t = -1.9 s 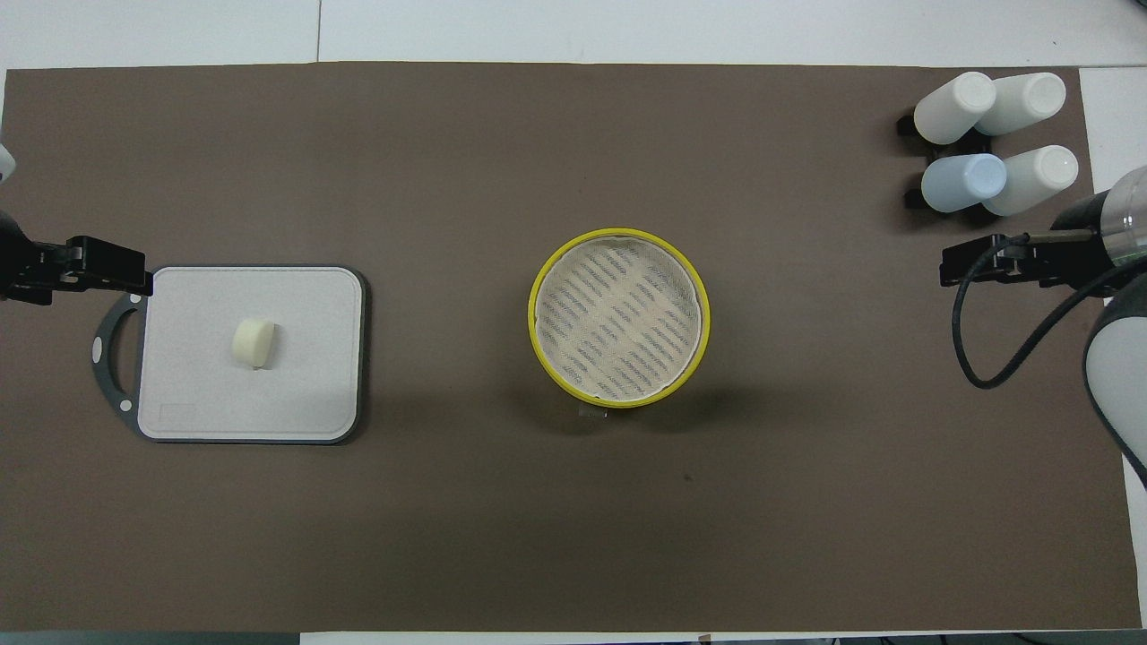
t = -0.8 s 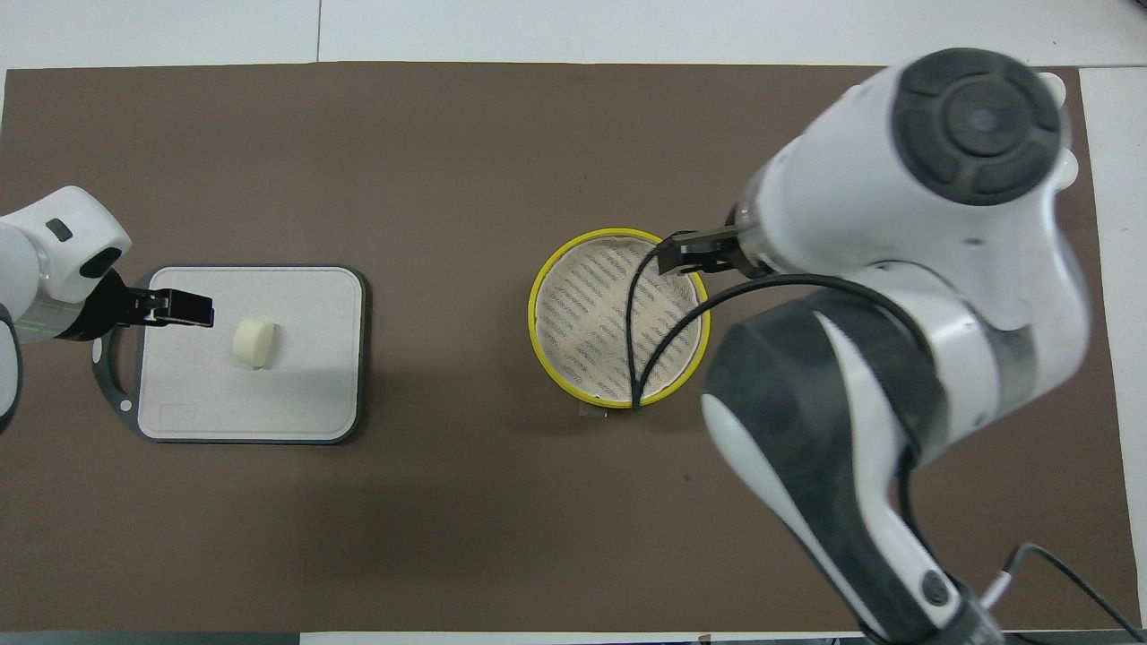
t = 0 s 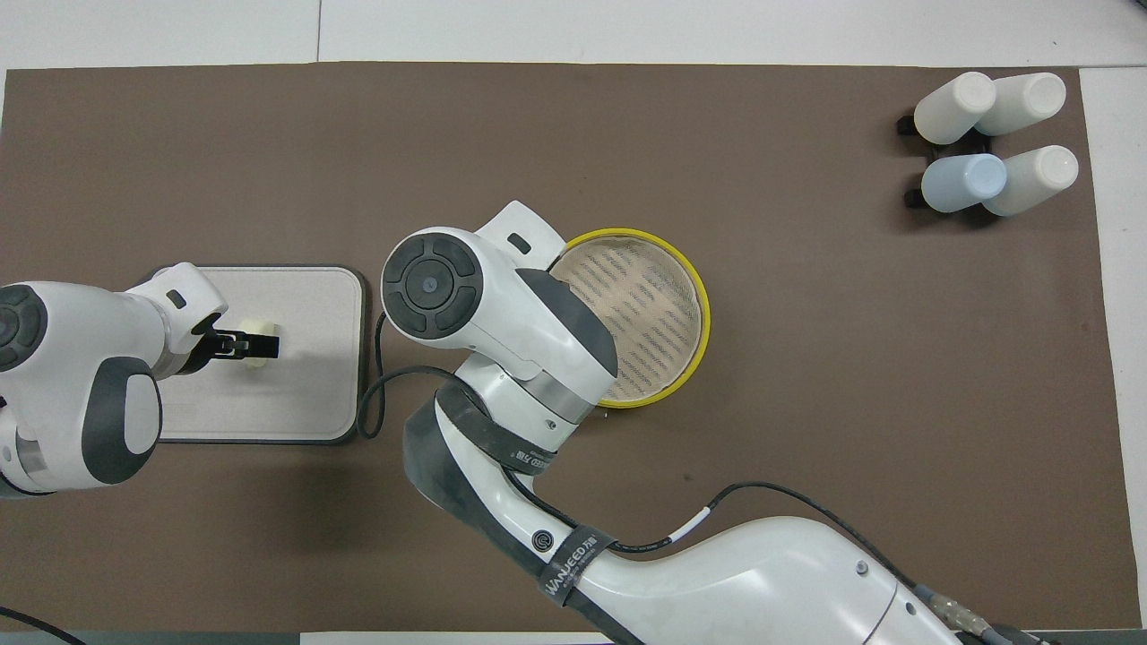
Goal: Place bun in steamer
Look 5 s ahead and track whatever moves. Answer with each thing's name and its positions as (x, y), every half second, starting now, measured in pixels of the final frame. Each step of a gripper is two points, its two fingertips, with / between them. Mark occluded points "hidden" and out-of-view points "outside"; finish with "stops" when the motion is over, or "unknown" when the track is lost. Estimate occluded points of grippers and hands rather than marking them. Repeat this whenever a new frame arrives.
white bun: (255, 342) (255, 342) (256, 342) (263, 337) (273, 327) (421, 293) hidden hidden hidden (613, 315) (613, 315)
yellow-rimmed steamer lid: (618, 317) (618, 317) (618, 317) (657, 296) (736, 251) hidden hidden hidden hidden hidden hidden
robot's left gripper: (267, 344)/(202, 342) (282, 341)/(220, 334) (278, 341)/(227, 335) (265, 338)/(242, 335) (272, 322)/(260, 322) (417, 266)/(403, 269) (572, 296)/(558, 300) (613, 302)/(600, 305) (623, 308)/(592, 314) (627, 296)/(562, 312) (471, 244)/(394, 267)
robot's right gripper: (543, 296)/(471, 300) (557, 301)/(490, 307) (534, 311)/(519, 312) (535, 312)/(529, 313) (614, 266)/(606, 266) (775, 218)/(767, 219) (800, 226)/(793, 228) (801, 231)/(794, 232) (799, 232)/(791, 233) (789, 228)/(782, 230) (712, 238)/(705, 240)

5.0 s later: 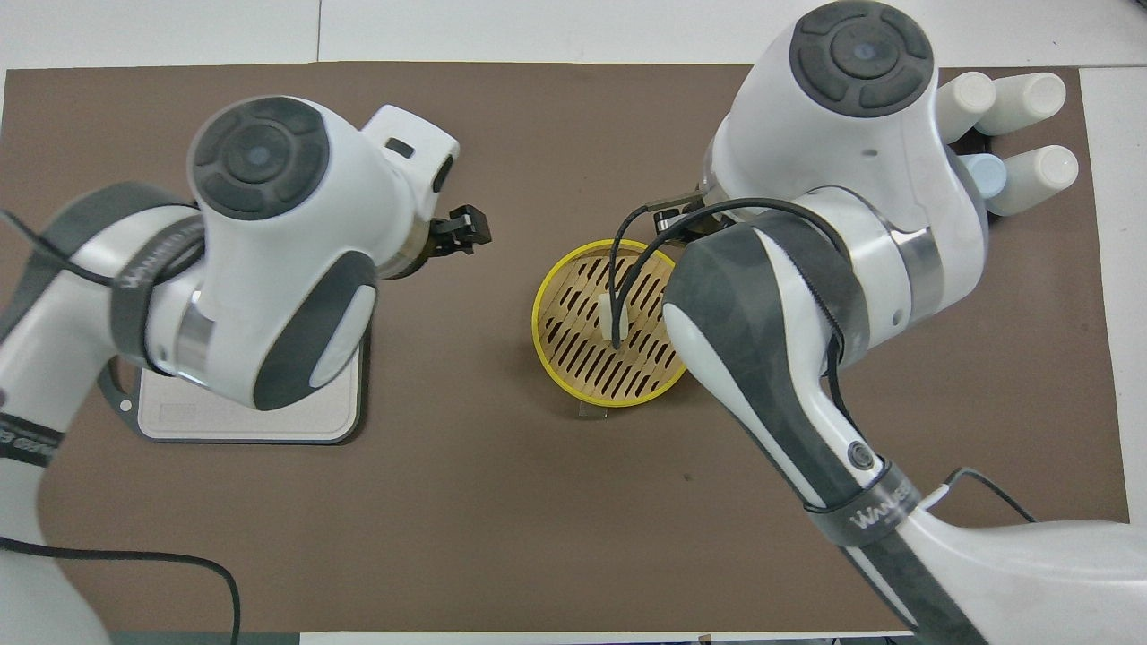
yellow-rimmed steamer lid: hidden (637, 293) (625, 299) (622, 296) (620, 296) (617, 296) (619, 296) (627, 299) (623, 314) stops
robot's left gripper: (450, 240)/(372, 263) (208, 244)/(115, 258) (164, 272)/(70, 281) (163, 275)/(69, 284) (165, 289)/(70, 297) (163, 292)/(70, 302) (161, 291)/(69, 303) (161, 291)/(69, 303) (161, 291)/(69, 303) (161, 291)/(69, 303) (191, 281)/(100, 290)
robot's right gripper: (702, 240)/(695, 241) (541, 294)/(533, 294) (548, 294)/(537, 294) (544, 291)/(534, 291) (547, 290)/(531, 291) (549, 291)/(528, 291) (547, 295)/(526, 295) (548, 305)/(537, 305) (537, 320)/(528, 320) stops

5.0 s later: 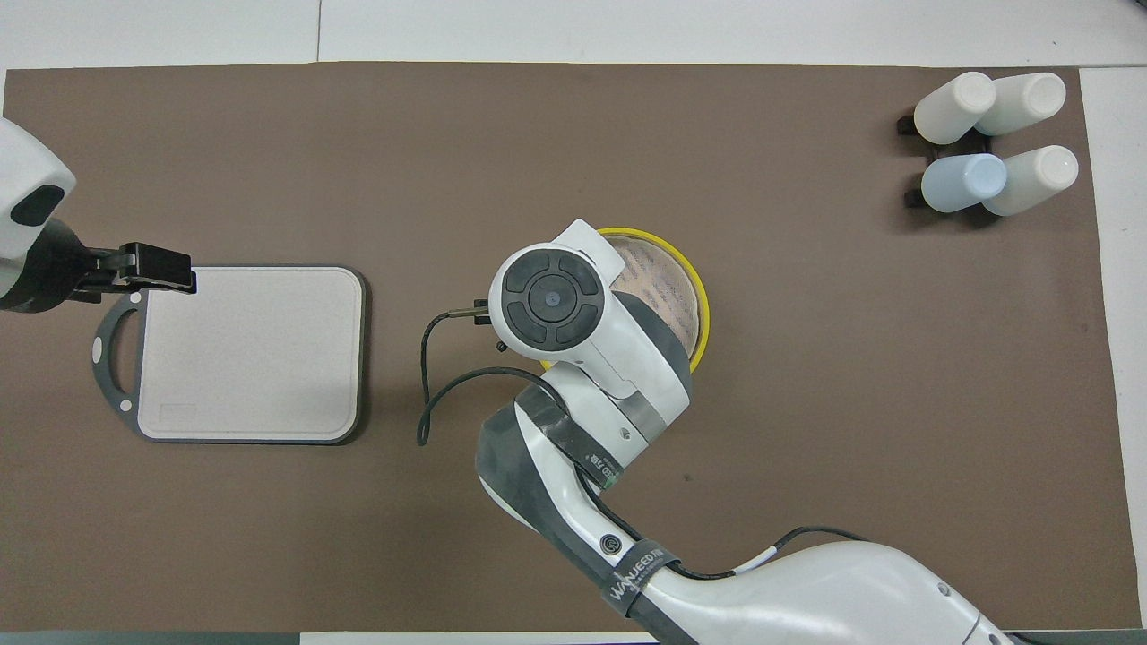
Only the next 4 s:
robot's right gripper: (533, 312)/(524, 312) (546, 309)/(517, 309) (681, 261)/(603, 251) (884, 242)/(797, 245) (940, 275)/(850, 281) (949, 285)/(860, 289) (952, 284)/(865, 284) (959, 283)/(871, 283) (976, 280)/(887, 278)

